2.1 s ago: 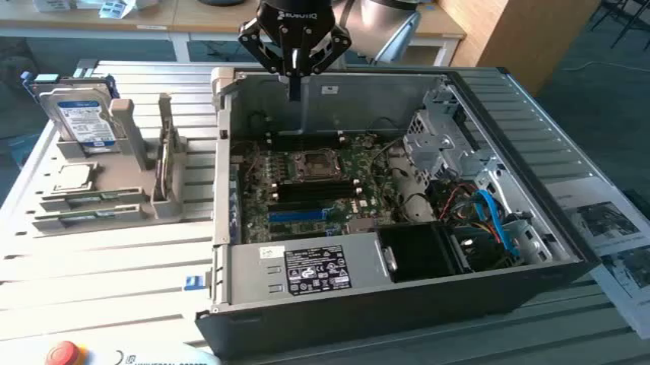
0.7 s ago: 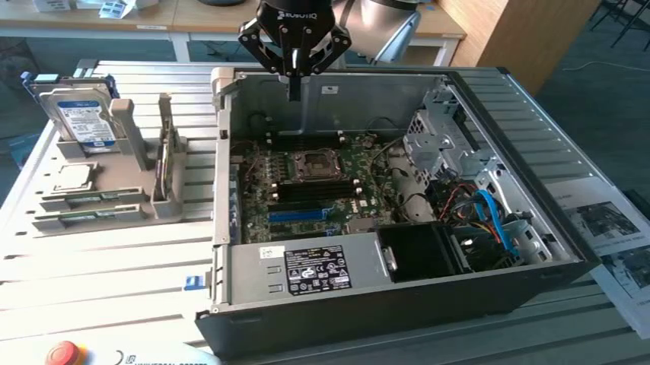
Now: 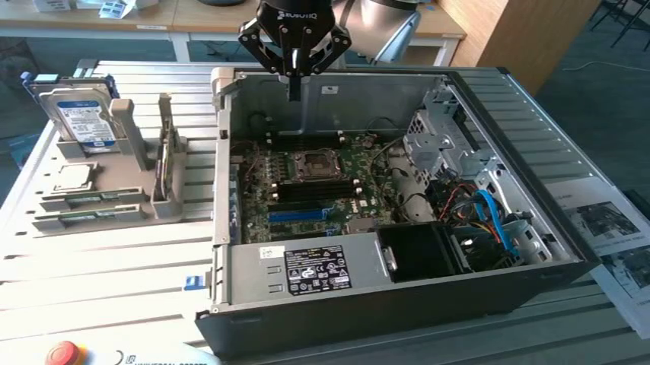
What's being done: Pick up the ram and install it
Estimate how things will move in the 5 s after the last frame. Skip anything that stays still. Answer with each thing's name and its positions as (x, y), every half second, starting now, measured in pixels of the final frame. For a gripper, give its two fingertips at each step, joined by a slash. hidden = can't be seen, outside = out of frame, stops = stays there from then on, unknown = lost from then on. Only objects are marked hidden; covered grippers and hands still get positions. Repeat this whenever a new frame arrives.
gripper: (293, 99)/(292, 99) (293, 99)/(292, 99) (292, 99)/(292, 99) (282, 100)/(282, 100) (271, 100)/(271, 100) (258, 101)/(258, 101) (246, 101)/(246, 101) (232, 101)/(232, 101) (218, 102)/(218, 102) (203, 103)/(203, 103) (189, 103)/(189, 103)

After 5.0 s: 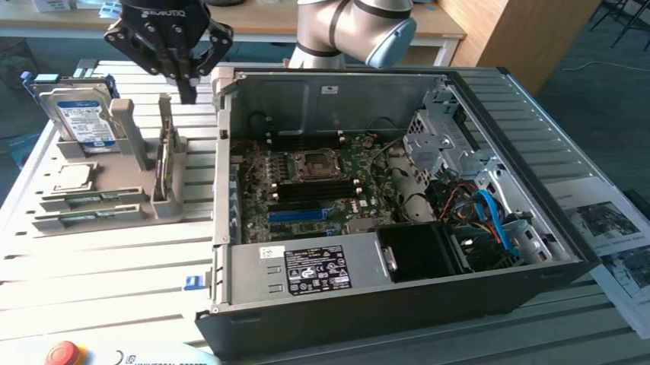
gripper: (189, 103)/(189, 103) (174, 104)/(174, 104) (159, 105)/(158, 105) (141, 106)/(140, 106) (124, 107)/(124, 107) (112, 107)/(112, 107) (98, 108)/(98, 108) (83, 109)/(83, 109) (71, 110)/(71, 110) stops

